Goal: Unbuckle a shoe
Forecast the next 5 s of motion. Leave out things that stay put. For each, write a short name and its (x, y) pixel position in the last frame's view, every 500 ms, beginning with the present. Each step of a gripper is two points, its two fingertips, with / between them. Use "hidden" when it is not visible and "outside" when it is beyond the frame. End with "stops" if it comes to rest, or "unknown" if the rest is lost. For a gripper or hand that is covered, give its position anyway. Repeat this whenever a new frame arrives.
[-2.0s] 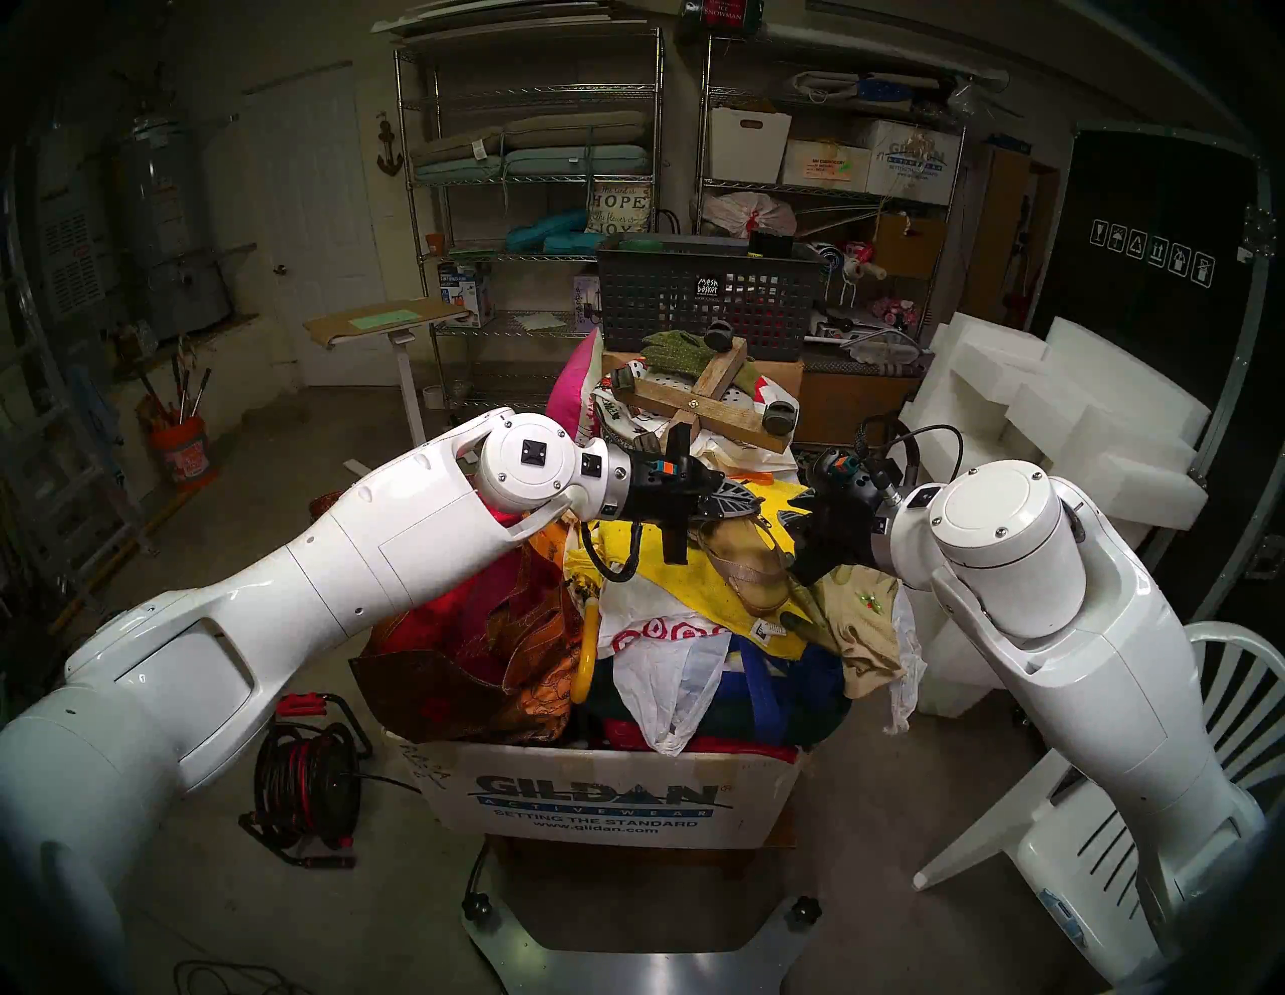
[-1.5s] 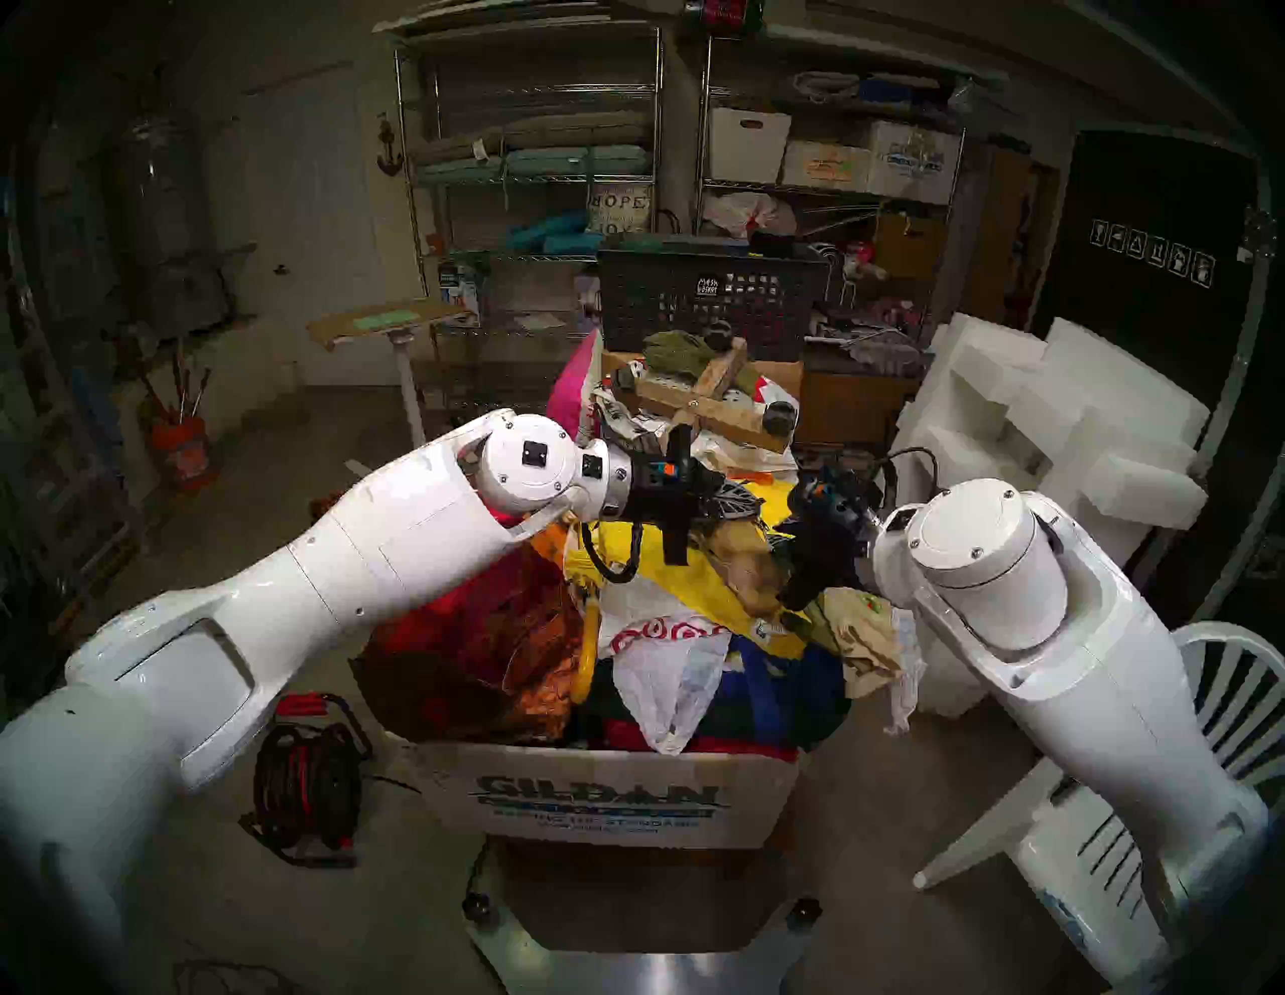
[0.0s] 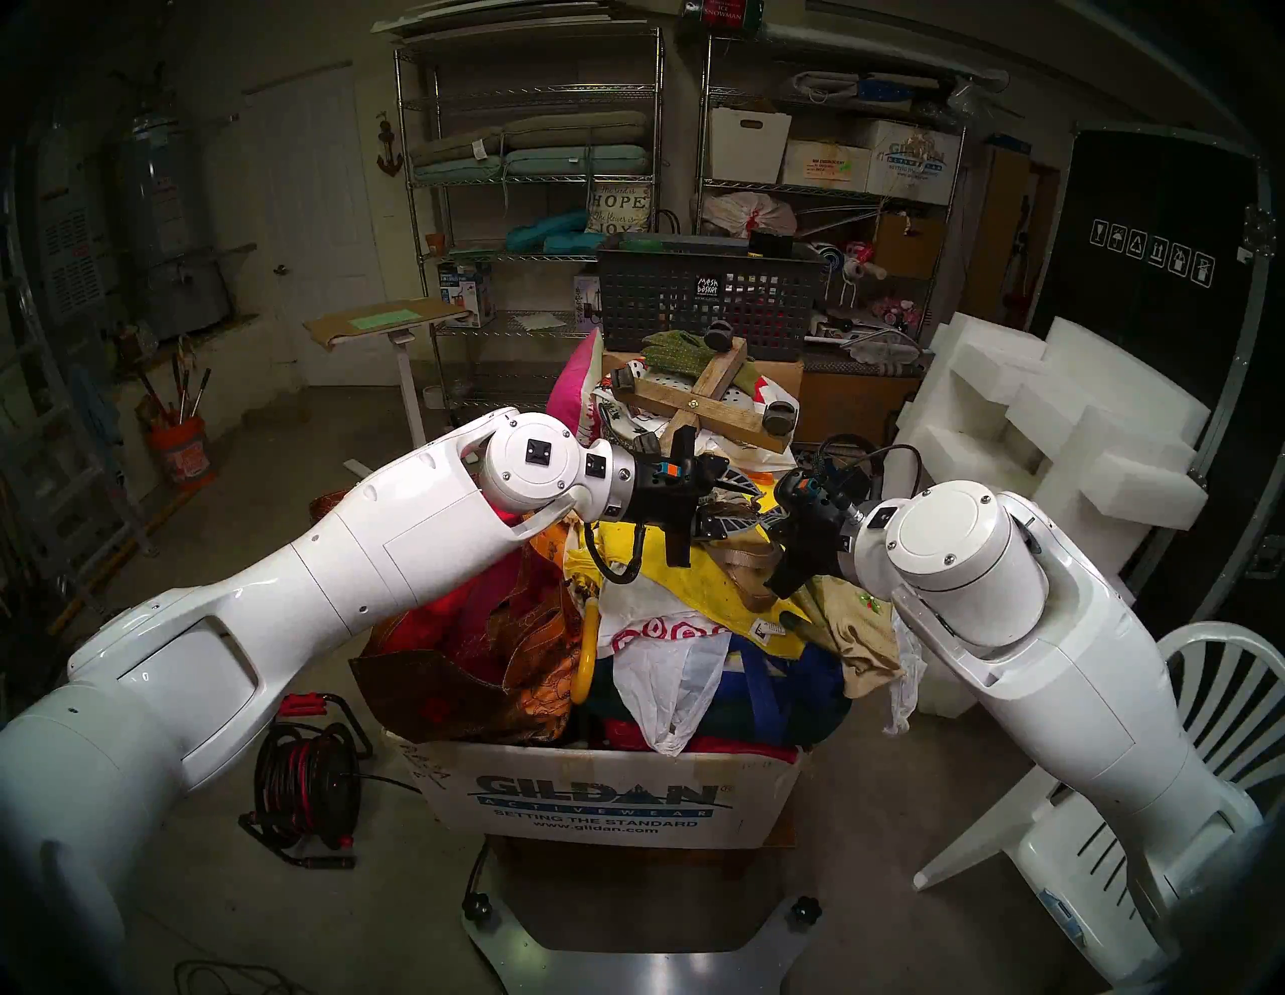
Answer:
robot's left gripper: (763, 503)/(763, 515) (759, 485)/(758, 530) (742, 490)/(741, 525) (746, 498)/(746, 512) (750, 506)/(749, 508) (751, 517)/(751, 520) (743, 516)/(743, 519) (739, 515)/(739, 518) (744, 518)/(744, 521) (747, 523)/(747, 525) (742, 493)/(740, 533)

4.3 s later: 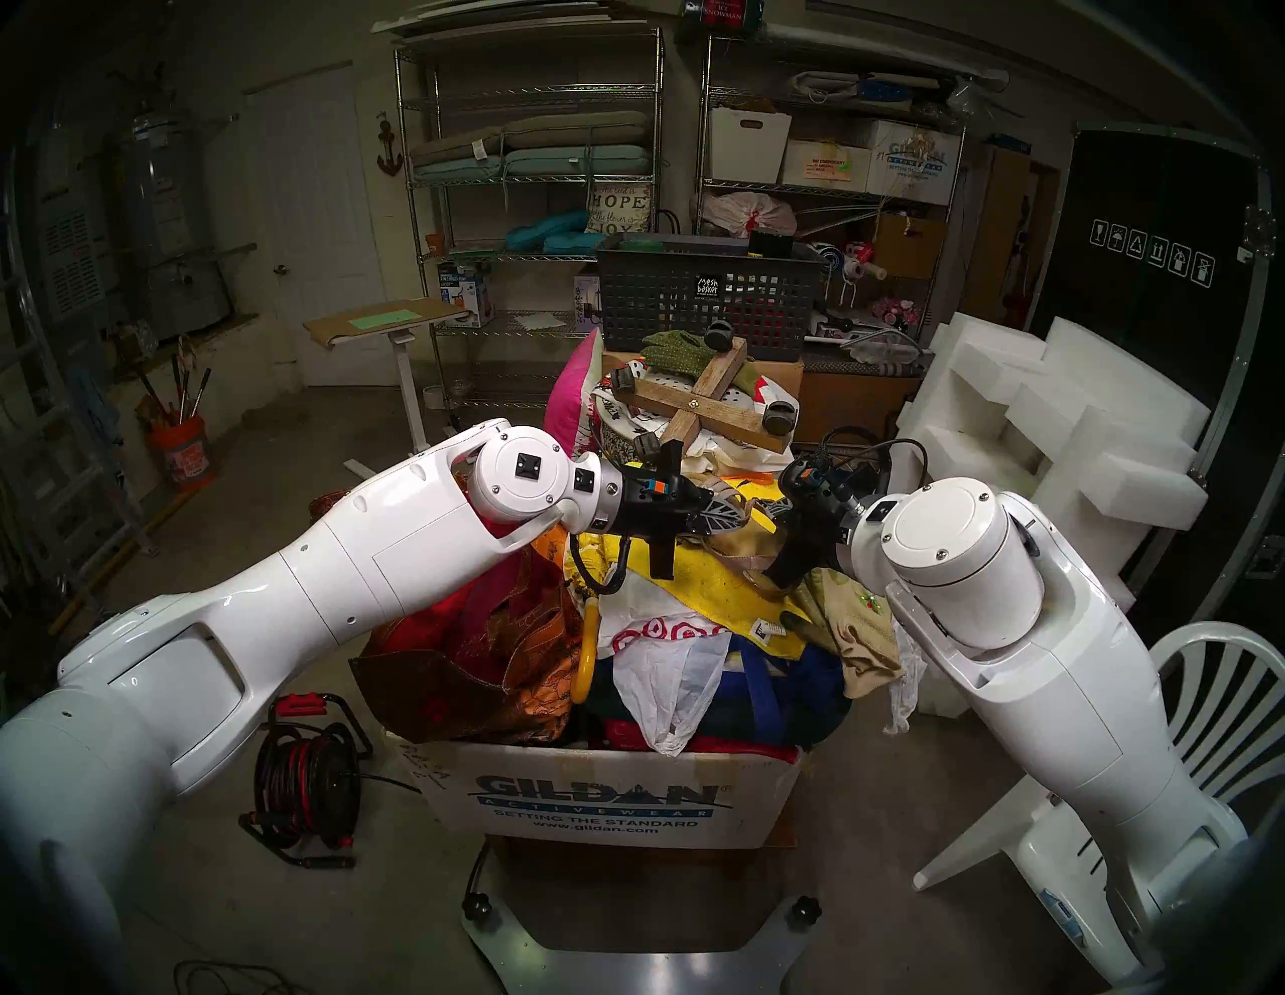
robot's left gripper: (746, 522)/(746, 524) (744, 511)/(743, 530) (748, 470)/(747, 529) (754, 474)/(755, 506) (755, 487)/(756, 503) (752, 498)/(752, 501) (745, 504)/(745, 506) (743, 503)/(743, 506) (746, 500)/(746, 502) (751, 504)/(751, 506) (760, 508)/(759, 511)
robot's right gripper: (770, 505)/(769, 507) (772, 503)/(770, 504) (772, 502)/(771, 504) (771, 503)/(769, 505) (772, 503)/(771, 505) (770, 502)/(768, 504) (761, 503)/(759, 504) (750, 504)/(749, 506) (759, 493)/(757, 495) (770, 494)/(769, 495) (794, 495)/(793, 497)

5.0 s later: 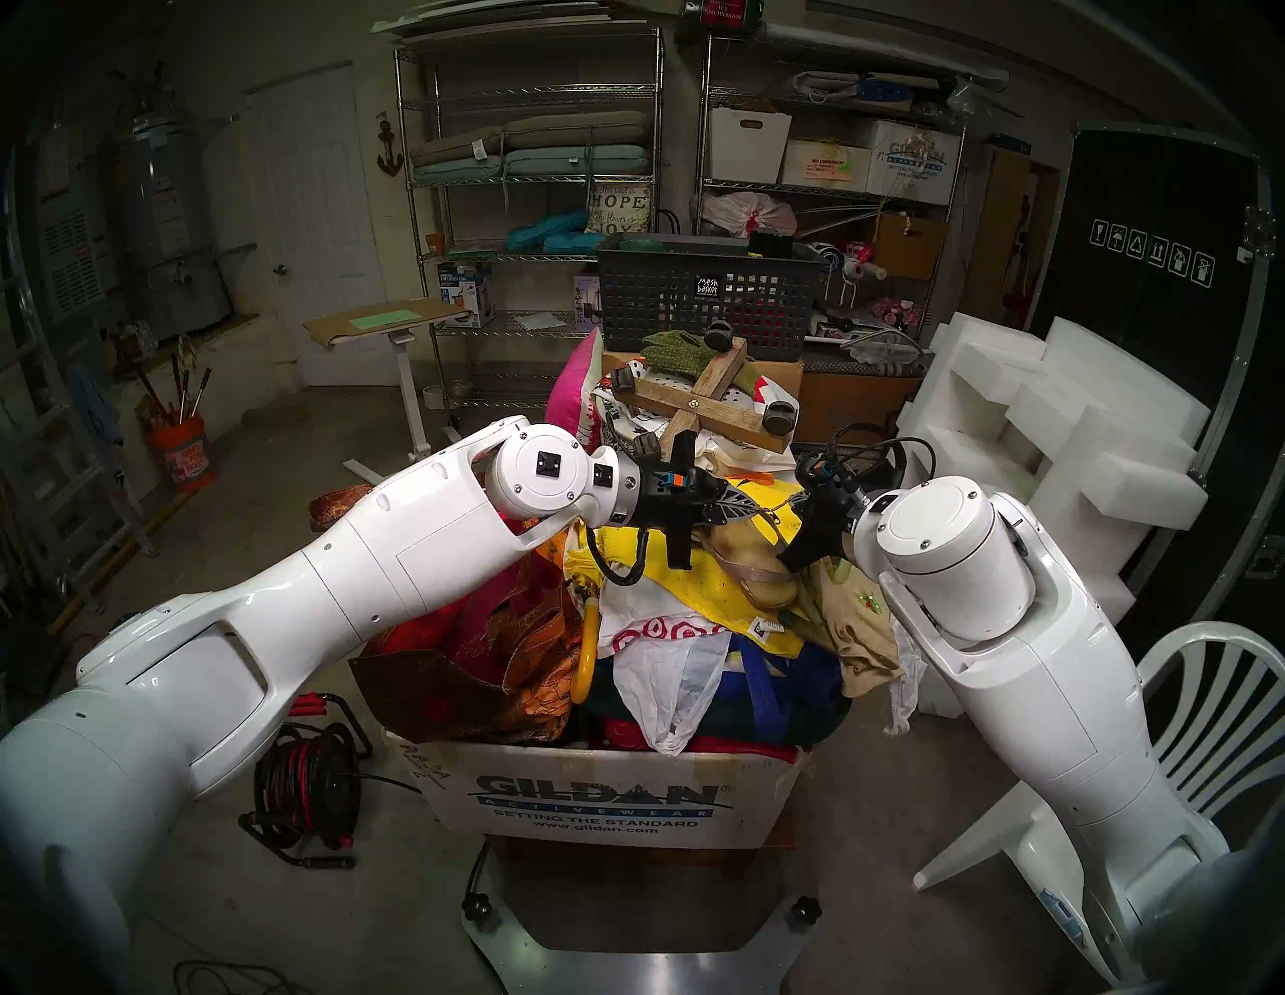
robot's left gripper: (760, 508)/(760, 511) (742, 523)/(741, 526) (736, 514)/(735, 517) (743, 522)/(742, 525) (732, 521)/(731, 523) stops
robot's right gripper: (794, 496)/(792, 497) (800, 514)/(799, 516) (784, 537)/(782, 538) (775, 519)/(763, 528) (777, 521)/(750, 539) (757, 525)/(730, 542) (757, 527)/(731, 543) (749, 532)/(729, 545) (740, 544)/(724, 552) (743, 535)/(727, 541) (739, 533)/(728, 537)

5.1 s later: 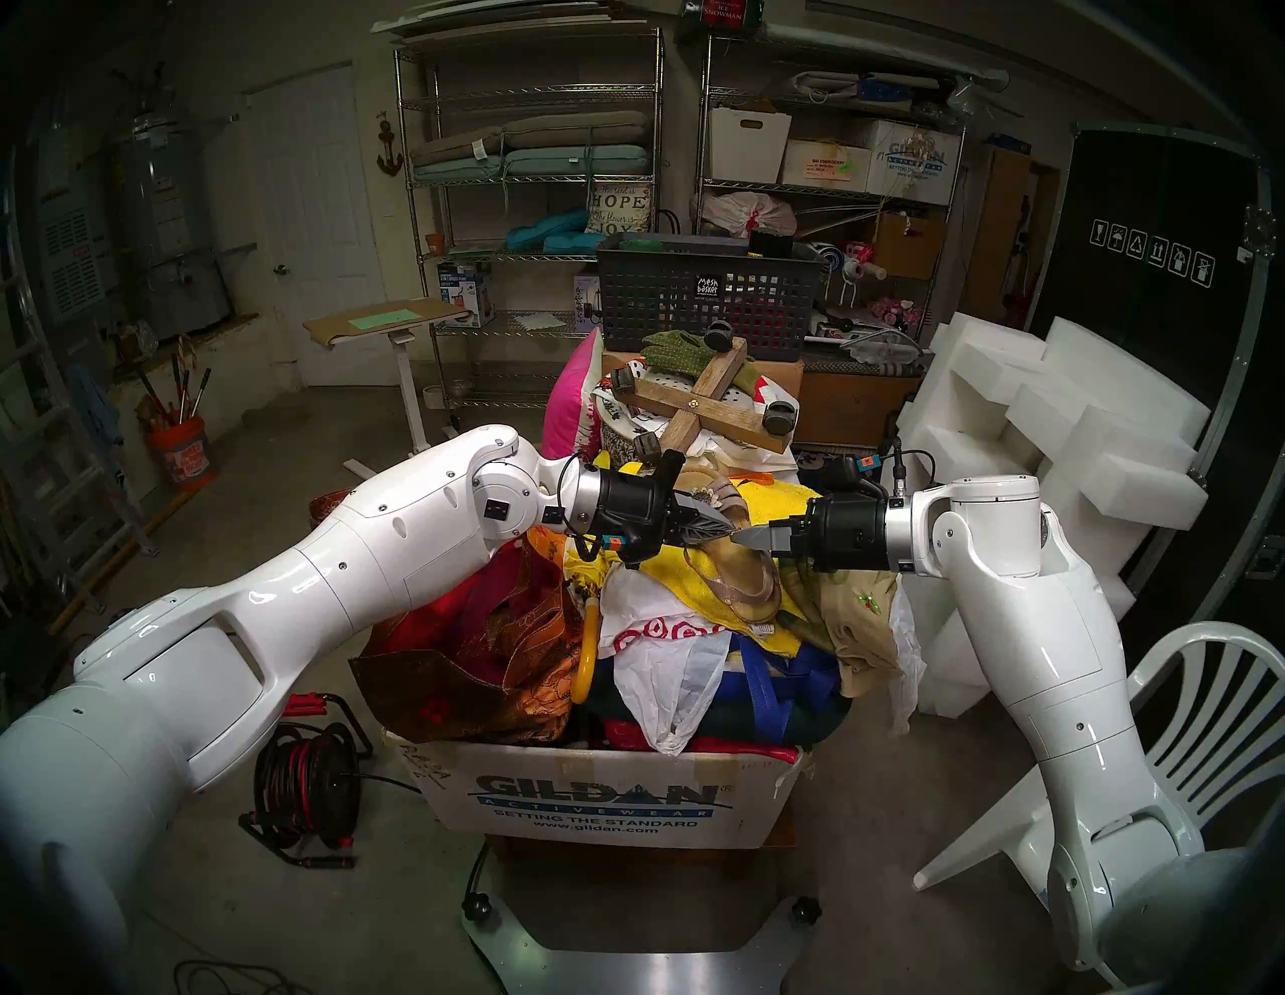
robot's left gripper: (733, 529)/(732, 530) (737, 530)/(736, 532) (736, 531)/(735, 532) (730, 531)/(729, 533) (697, 533)/(696, 535) (696, 525)/(695, 527) (713, 518)/(712, 520) stops

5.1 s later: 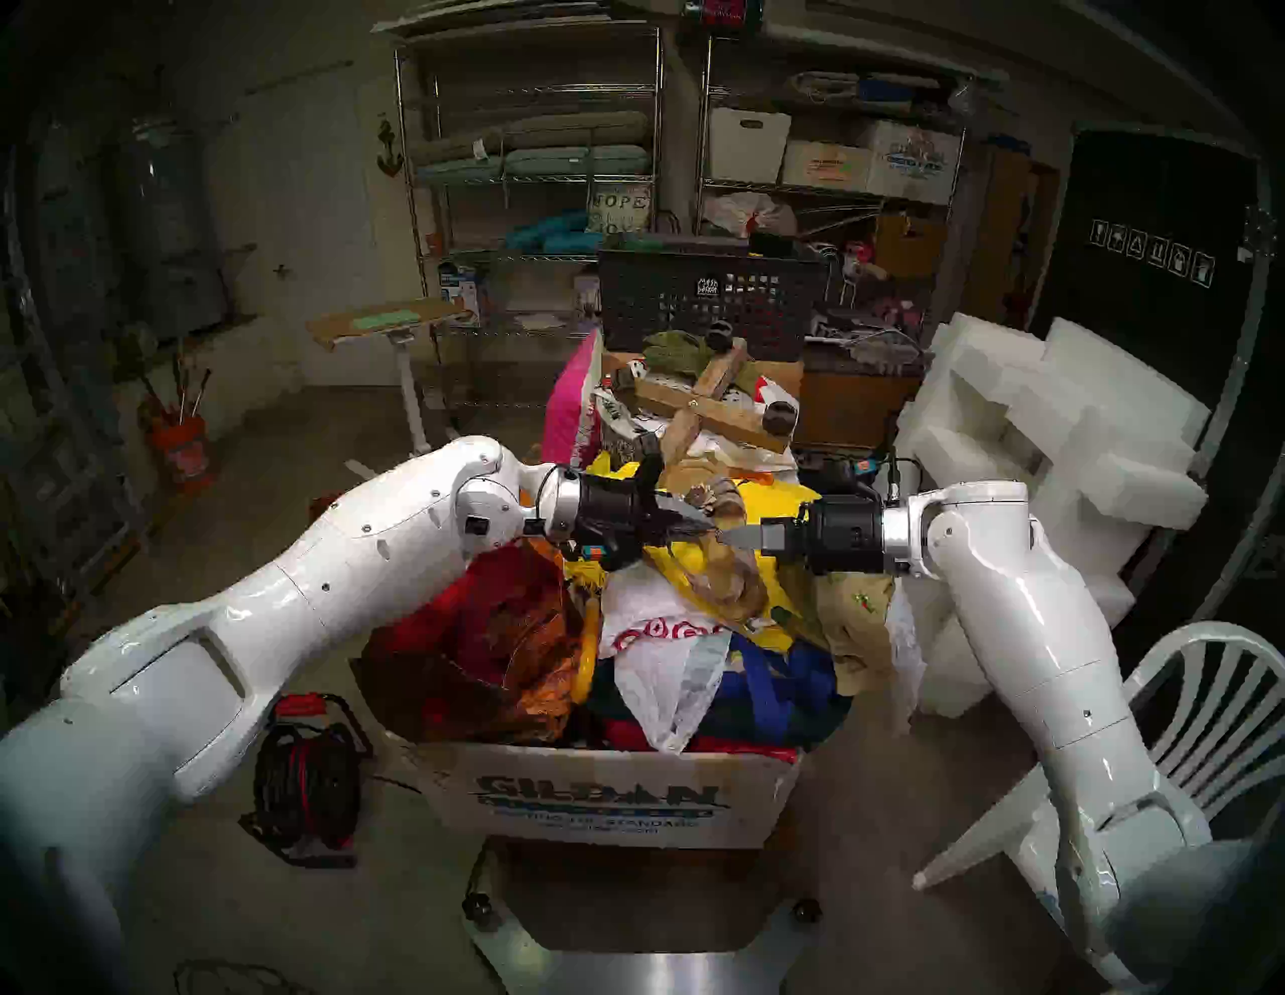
robot's left gripper: (714, 526)/(713, 528) (714, 528)/(713, 529) (713, 528)/(713, 530) (713, 527)/(712, 529) (711, 525)/(710, 527) (710, 522)/(709, 524) (713, 521)/(712, 523) (718, 523)/(717, 525) (716, 528)/(715, 530) (715, 484)/(715, 485) (722, 472)/(721, 474)
robot's right gripper: (730, 537)/(714, 537) (726, 538)/(717, 538) (724, 537)/(714, 536) (723, 537)/(712, 537) (721, 530)/(712, 530) (720, 522)/(711, 521) (727, 517)/(718, 515) (745, 509)/(737, 507) (761, 504)/(754, 502) stops

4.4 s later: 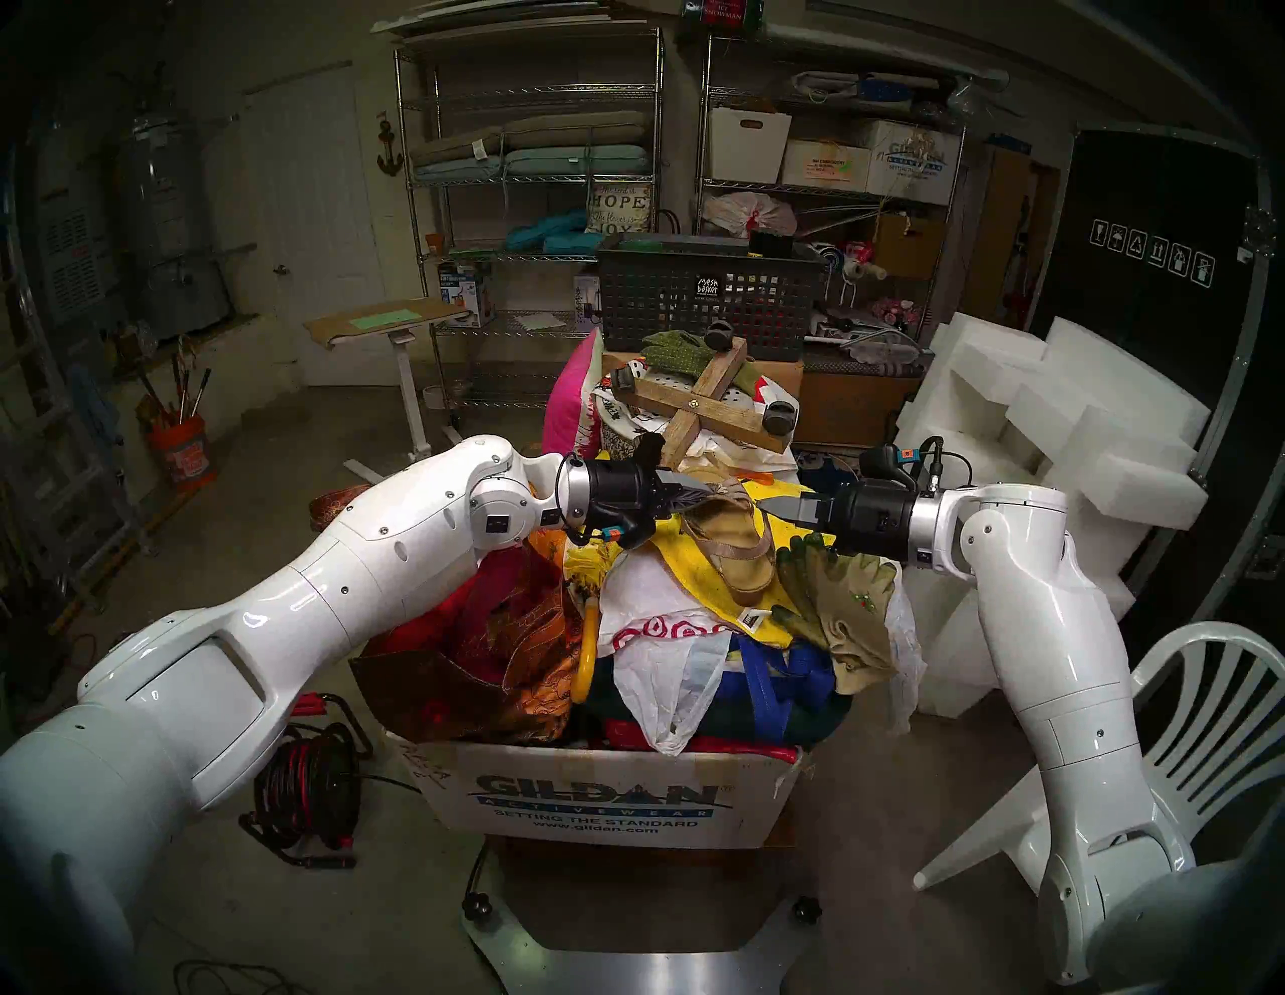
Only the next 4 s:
robot's left gripper: (713, 491)/(712, 492) (721, 473)/(721, 475) (725, 465)/(722, 482) (732, 435)/(737, 470) (712, 403)/(728, 438) (685, 370)/(710, 401) (673, 380)/(701, 408) (664, 366)/(713, 414) (664, 365)/(713, 413)
robot's right gripper: (766, 506)/(758, 504) (766, 504)/(762, 503) (770, 506)/(762, 507) (776, 494)/(765, 497) (795, 473)/(774, 483) (816, 449)/(792, 460) (823, 441)/(793, 456) (840, 430)/(785, 457) (839, 431)/(785, 457)

